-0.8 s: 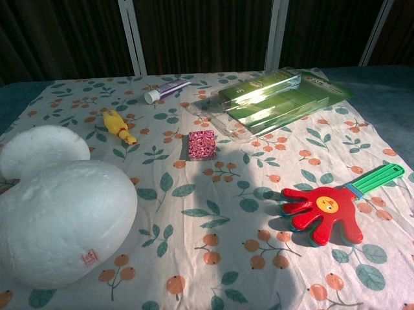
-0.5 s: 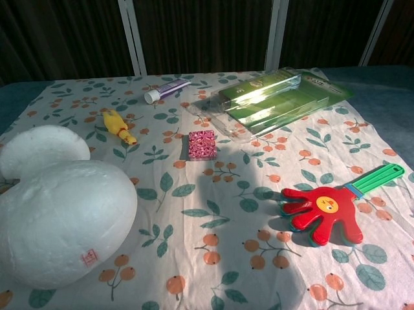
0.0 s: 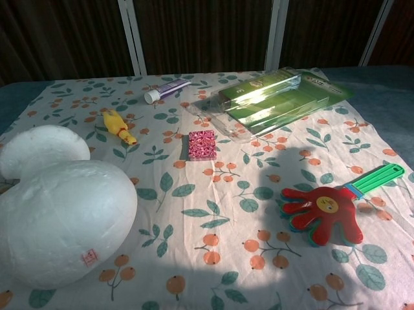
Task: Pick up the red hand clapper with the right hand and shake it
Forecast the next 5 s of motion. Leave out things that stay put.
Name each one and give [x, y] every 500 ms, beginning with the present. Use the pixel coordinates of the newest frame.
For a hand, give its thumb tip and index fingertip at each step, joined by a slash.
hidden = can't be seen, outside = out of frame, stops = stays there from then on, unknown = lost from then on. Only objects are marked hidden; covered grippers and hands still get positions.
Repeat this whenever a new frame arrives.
red hand clapper with green handle: [336, 205] [336, 205] [336, 205] [334, 203] [335, 202] [328, 196] [318, 189] [311, 188] [305, 186] [308, 138] [345, 59]
right five-fingered robot hand: outside [398, 176]/[375, 152] [367, 192]/[343, 172] [365, 200]/[343, 181] [362, 198]/[344, 184] [357, 188]/[342, 174] [350, 184]/[337, 171] [349, 182]/[337, 169] [349, 179]/[337, 167] [349, 148]/[340, 138] [365, 89]/[361, 80]

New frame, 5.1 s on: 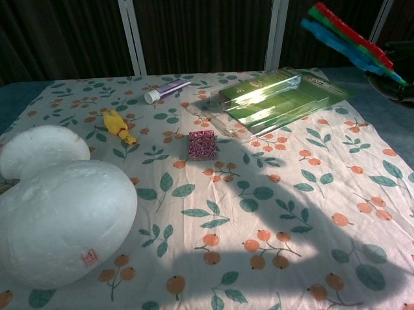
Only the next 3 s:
red hand clapper with green handle: [360, 52] [340, 137] [372, 58] [348, 132] [342, 148] [336, 172] [343, 186]
right five-fingered robot hand: [371, 81]/[367, 71] [364, 145]/[354, 129] [390, 89]/[385, 74] [372, 141]/[362, 125] [368, 153]/[358, 137] [364, 170]/[353, 158] [398, 200]/[356, 139]

